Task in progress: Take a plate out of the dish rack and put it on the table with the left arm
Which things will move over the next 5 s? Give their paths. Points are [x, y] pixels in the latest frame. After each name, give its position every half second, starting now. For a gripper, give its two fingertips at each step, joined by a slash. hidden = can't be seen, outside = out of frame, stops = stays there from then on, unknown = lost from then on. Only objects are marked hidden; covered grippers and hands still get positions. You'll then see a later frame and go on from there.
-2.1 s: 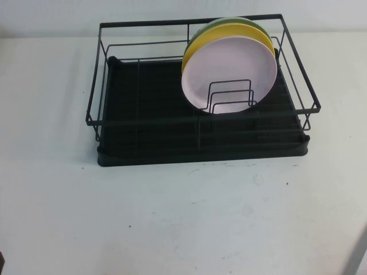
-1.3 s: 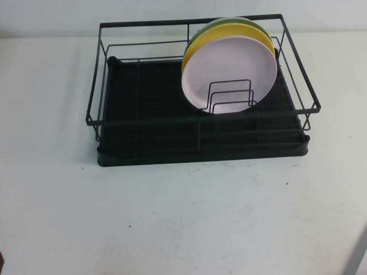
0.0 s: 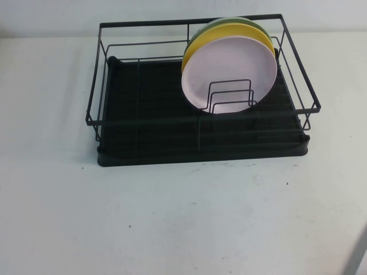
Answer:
pink plate: [229, 75] [229, 75] [229, 75] [229, 75] [229, 75] [229, 75] [230, 76] [231, 75] [232, 74] [233, 74] [234, 61]
robot's left gripper: outside [5, 137]/[5, 137] [93, 22]/[110, 34] [170, 12]/[185, 30] [211, 23]/[225, 43] [209, 31]/[223, 49] [214, 44]/[226, 56] [219, 4]/[231, 20] [218, 15]/[228, 33] [222, 23]/[229, 42] [225, 39]/[234, 55]

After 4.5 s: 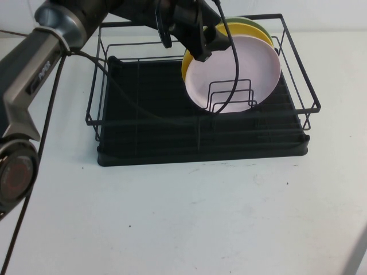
pink plate: [233, 74] [234, 61] [235, 47] [233, 49] [217, 112] [200, 172] [188, 217] [190, 227] stops
robot's left gripper: [222, 23]/[229, 42] [225, 39]/[234, 55] [229, 49]/[231, 53] outside [187, 16]/[191, 18] [169, 144]/[173, 145] [168, 196]/[172, 196] [142, 201]/[161, 210] [103, 173]/[104, 173] outside [37, 227]/[37, 227]

